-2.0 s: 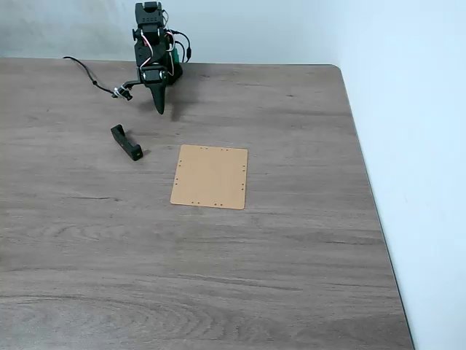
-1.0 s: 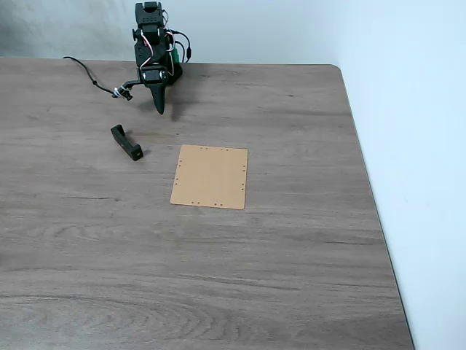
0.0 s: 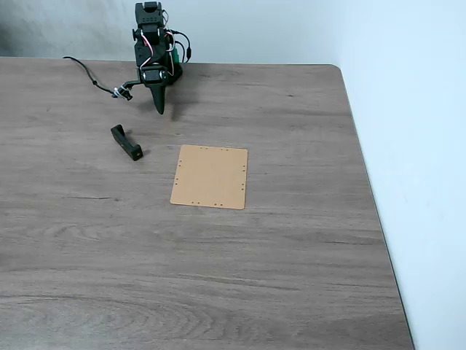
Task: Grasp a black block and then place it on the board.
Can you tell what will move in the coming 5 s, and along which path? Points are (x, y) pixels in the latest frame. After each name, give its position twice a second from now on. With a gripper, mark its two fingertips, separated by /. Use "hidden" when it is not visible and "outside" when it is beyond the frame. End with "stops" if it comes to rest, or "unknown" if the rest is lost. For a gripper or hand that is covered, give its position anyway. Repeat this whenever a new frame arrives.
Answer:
gripper: (161, 116)/(161, 116) (161, 116)/(161, 116) (154, 116)/(154, 116) (144, 113)/(148, 114) (135, 115)/(145, 117) (116, 123)/(131, 124) (106, 131)/(122, 131) (103, 136)/(119, 135) (110, 138)/(125, 136) (109, 139)/(121, 138) (106, 140)/(110, 139)

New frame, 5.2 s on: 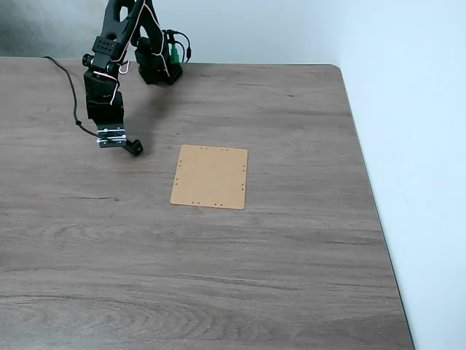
black handle-shaped block: (123, 140) (153, 140) (181, 142) (196, 151) (201, 157) (206, 166) (208, 172) stops
gripper: (107, 138)/(111, 138) (130, 138)/(134, 138) (174, 148)/(178, 148) (192, 154)/(196, 154) (196, 160)/(199, 160) (197, 163)/(209, 163) (196, 161)/(210, 161) (172, 137)/(172, 137) (150, 117)/(150, 117) (153, 115)/(153, 115) (156, 119)/(156, 119)

